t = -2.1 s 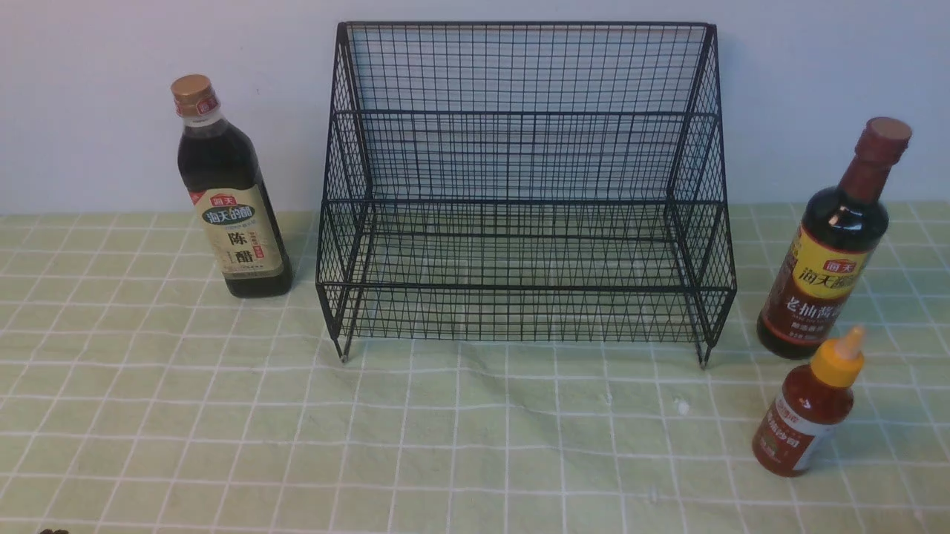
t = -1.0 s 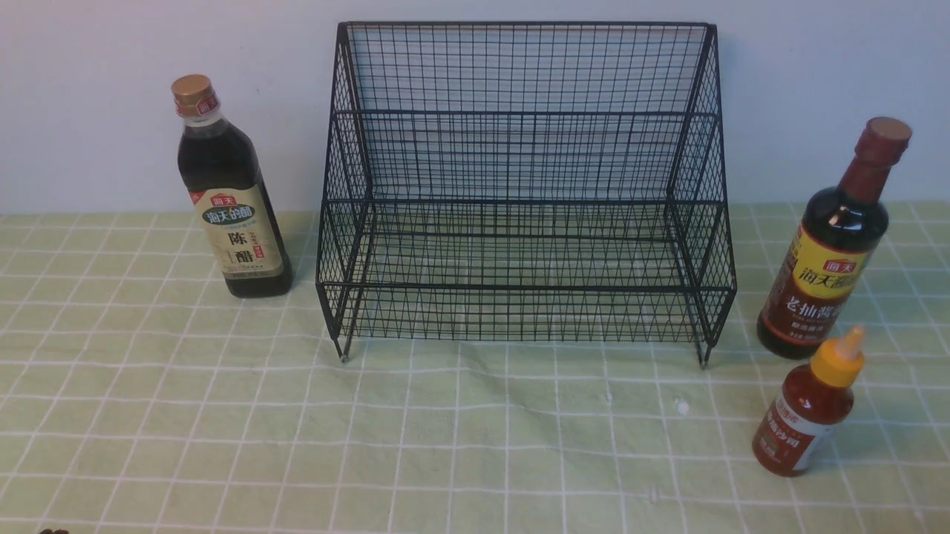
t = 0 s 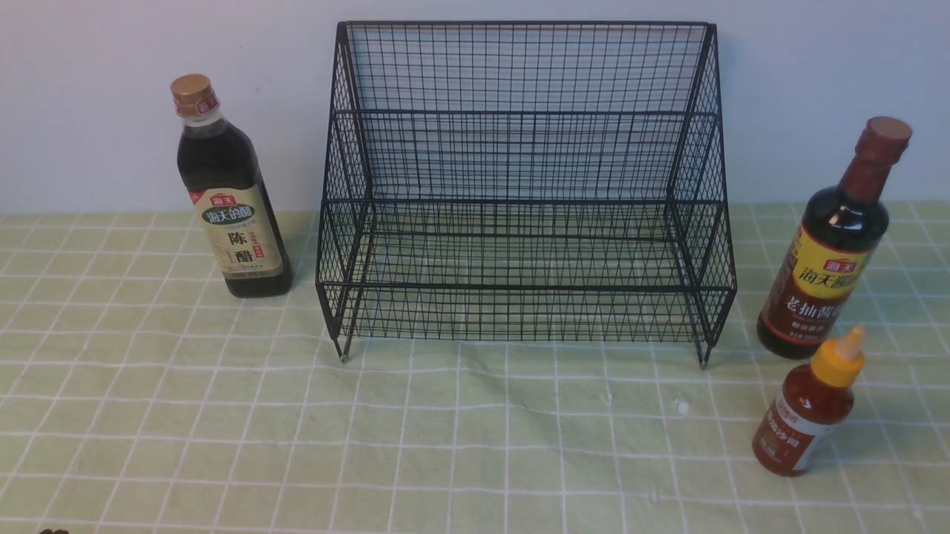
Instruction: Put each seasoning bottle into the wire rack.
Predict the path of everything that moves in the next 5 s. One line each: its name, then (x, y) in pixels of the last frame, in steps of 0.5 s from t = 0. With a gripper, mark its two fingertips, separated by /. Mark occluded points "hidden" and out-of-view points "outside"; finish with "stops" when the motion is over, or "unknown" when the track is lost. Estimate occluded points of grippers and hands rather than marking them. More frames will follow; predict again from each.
red sauce bottle with yellow cap: (807, 408) (807, 408) (807, 408) (807, 408) (785, 345) (683, 215) (639, 226) (632, 257) stops
soy sauce bottle with red cap: (830, 248) (830, 248) (830, 248) (830, 248) (830, 248) (830, 248) (830, 248) (830, 248) (830, 248) (834, 247) (856, 244)
robot's right gripper: outside outside (861, 335)/(931, 332) (791, 372)/(856, 366) (812, 307)/(848, 300) (660, 150)/(691, 136) (619, 201)/(646, 189) (609, 225)/(642, 211) (700, 60)/(771, 33) (919, 86)/outside (838, 130)/(917, 130)

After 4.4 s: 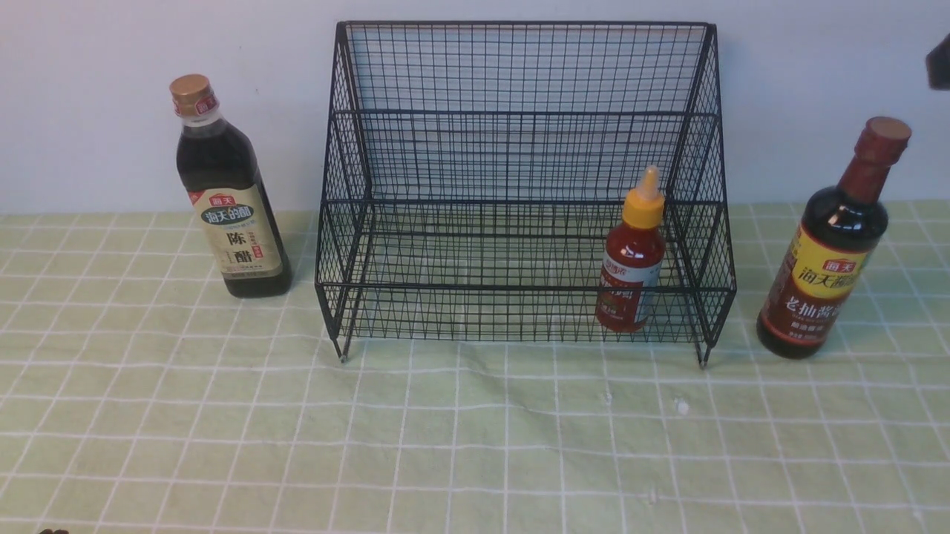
soy sauce bottle with red cap: (830, 248) (852, 244) (874, 241) (897, 237) (911, 73) (759, 28) (694, 67) (678, 169) (672, 175) (661, 168) (661, 168)
robot's right gripper: (938, 70)/outside (846, 121)/(927, 121) (834, 170)/(892, 167) (903, 131)/(948, 125) outside outside outside (659, 59)/(688, 53) (661, 68)/(702, 63) outside outside

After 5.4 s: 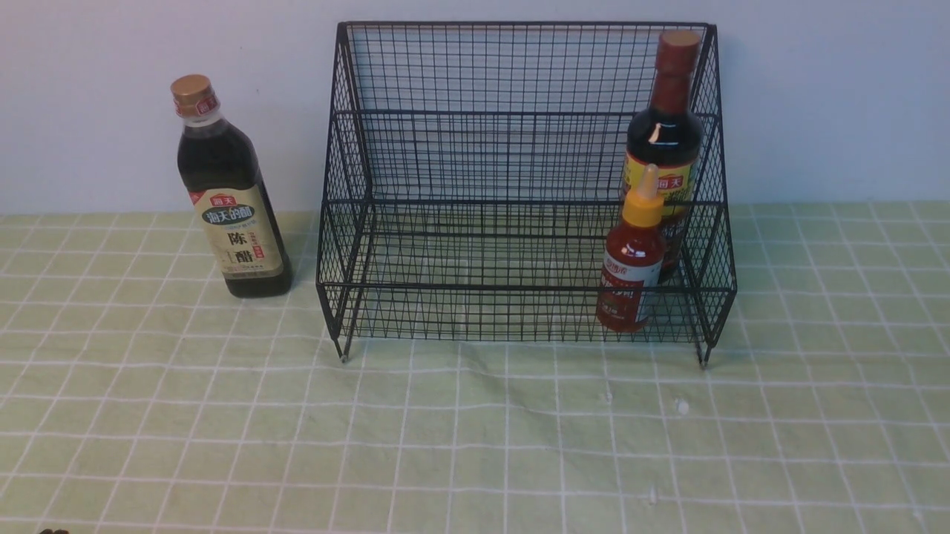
vinegar bottle with gold cap: (229, 194) (229, 194) (229, 194) (229, 194) (229, 194) (229, 194) (229, 194) (229, 194) (229, 194) (229, 194) (212, 181)
robot's left gripper: outside outside outside outside outside (13, 470)/(13, 470) outside (73, 89)/(122, 86) (162, 53)/(238, 50) (173, 99)/(238, 93) (194, 93)/(230, 93)

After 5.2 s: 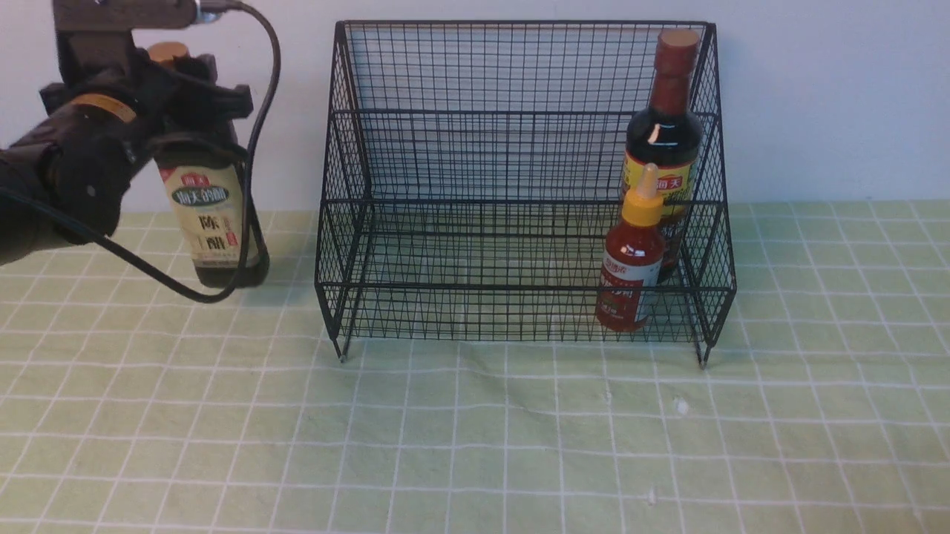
vinegar bottle with gold cap: (205, 175) (218, 69) (299, 17) (366, 60) (381, 118) (390, 149) (396, 162) stops
robot's left gripper: (173, 53)/(211, 54) outside outside outside outside (390, 37)/(425, 40) (385, 13)/(432, 19) outside (397, 46)/(397, 46) (204, 207)/(204, 207) outside

